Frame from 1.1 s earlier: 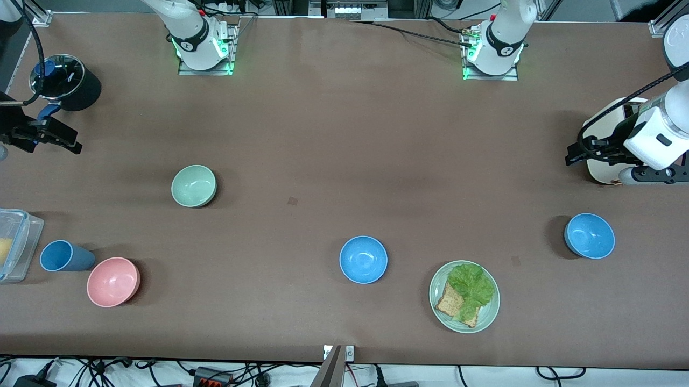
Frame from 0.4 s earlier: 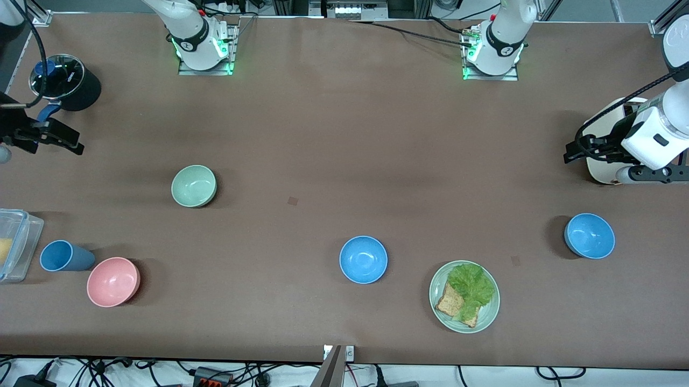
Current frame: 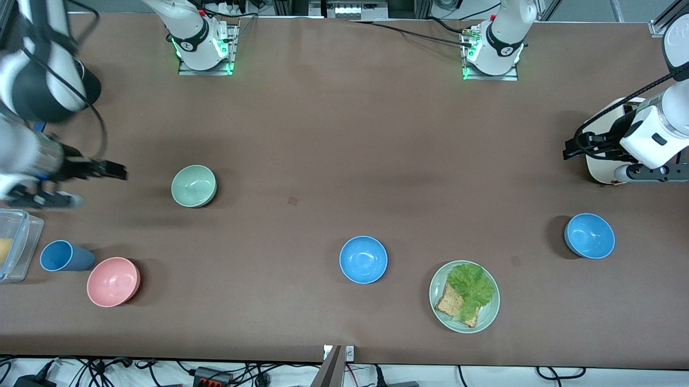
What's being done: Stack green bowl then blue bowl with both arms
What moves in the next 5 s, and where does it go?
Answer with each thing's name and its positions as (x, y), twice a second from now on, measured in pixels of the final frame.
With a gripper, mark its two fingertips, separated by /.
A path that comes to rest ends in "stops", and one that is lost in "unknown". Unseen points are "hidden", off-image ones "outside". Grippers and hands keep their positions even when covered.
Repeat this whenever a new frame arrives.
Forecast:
green bowl: (194, 186) (194, 186) (194, 186) (196, 187) (221, 188) (296, 175) (339, 168) (353, 165) stops
blue bowl: (590, 235) (590, 235) (590, 235) (590, 235) (590, 235) (590, 235) (590, 235) (590, 235) (590, 235) (585, 232) (570, 219)
robot's left gripper: (565, 156)/(604, 156) (566, 152)/(604, 155) (568, 151)/(607, 154) (576, 158)/(612, 158) (571, 170)/(605, 170) (590, 199)/(621, 197) (593, 215)/(622, 216) (590, 227)/(618, 231) (594, 232)/(621, 235) (598, 236)/(608, 237) (589, 230)/(590, 230)
robot's right gripper: (89, 176)/(125, 176) (140, 191)/(170, 190) (158, 188)/(185, 187) (175, 185)/(182, 185) (193, 191)/(194, 191) (272, 175)/(273, 175) (319, 166)/(321, 166) (332, 163)/(333, 163) (333, 162)/(349, 164) (264, 180)/(298, 185) (198, 198)/(234, 206)

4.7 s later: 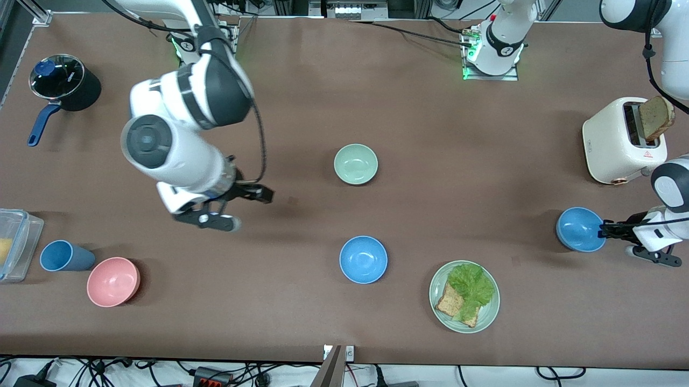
blue bowl: (581, 229) (562, 212) (507, 192) (441, 176) (376, 163) (363, 155) (359, 159) stops
robot's left gripper: (599, 235)/(601, 236) (579, 222)/(581, 223) (534, 202)/(536, 202) (451, 179)/(453, 179) (393, 159)/(394, 159) (381, 152)/(383, 152) (377, 156)/(379, 156) (375, 156)/(377, 155) (378, 165)/(388, 161) (403, 177)/(414, 173) (436, 187)/(450, 186)
robot's right gripper: (230, 193)/(265, 200) (182, 198)/(218, 208) (103, 201)/(141, 209) (19, 181)/(62, 186) (23, 171)/(66, 174) (28, 159)/(71, 162) (32, 150)/(75, 153) stops

